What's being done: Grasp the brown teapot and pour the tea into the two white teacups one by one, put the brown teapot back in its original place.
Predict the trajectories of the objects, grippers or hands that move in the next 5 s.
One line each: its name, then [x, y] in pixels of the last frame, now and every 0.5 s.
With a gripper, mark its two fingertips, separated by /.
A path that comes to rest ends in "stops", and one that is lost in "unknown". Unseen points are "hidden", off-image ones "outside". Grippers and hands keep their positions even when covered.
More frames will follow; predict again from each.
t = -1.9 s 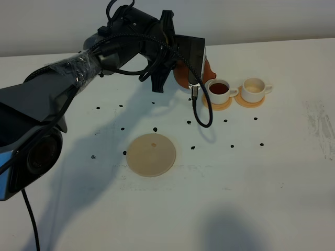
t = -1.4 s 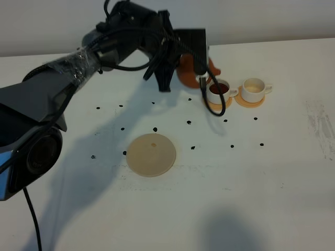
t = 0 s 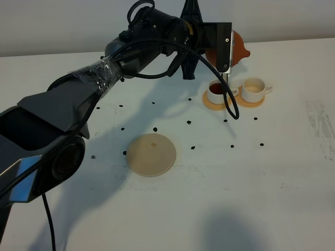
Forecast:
brown teapot: [224, 49] [227, 52] [231, 54] [233, 57] [235, 55] [235, 54] [235, 53] [234, 52] [235, 49] [236, 47] [237, 46]
black robot gripper: [202, 53]/[202, 46] [206, 52]/[207, 46] [210, 52]/[213, 46] [214, 52]/[217, 45] [216, 48]/[220, 42] [217, 46]/[221, 40] [217, 45]/[221, 40] [216, 43]/[221, 38] [217, 41]/[222, 35] [219, 38]/[223, 33] [220, 37]/[225, 31]

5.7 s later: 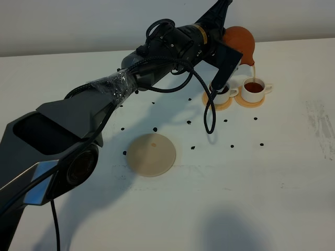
brown teapot: [238, 44] [239, 44] [240, 45] [240, 45] [237, 50] [234, 54] [233, 68] [238, 93] [237, 101] [237, 109] [223, 100]
black robot gripper: [221, 35]/[226, 30] [222, 35]/[227, 29] [224, 35]/[229, 29] [224, 35]/[229, 29] [219, 43]/[223, 37] [212, 56]/[213, 49] [212, 72]/[210, 66] [217, 101]/[213, 95] [216, 109]/[213, 103] [216, 118]/[213, 112] [202, 109]/[198, 103]

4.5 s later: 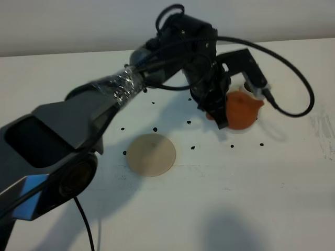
brown teapot: [237, 110] [222, 101] [196, 119] [157, 114] [136, 130] [138, 138] [140, 146] [142, 152] stops
black robot gripper: [216, 118]/[213, 112] [201, 110]/[198, 104] [176, 130]/[173, 124] [138, 128]/[134, 123] [121, 145]/[116, 140] [123, 153]/[117, 147] [125, 161]/[117, 154] [127, 167]/[117, 159] outside outside outside

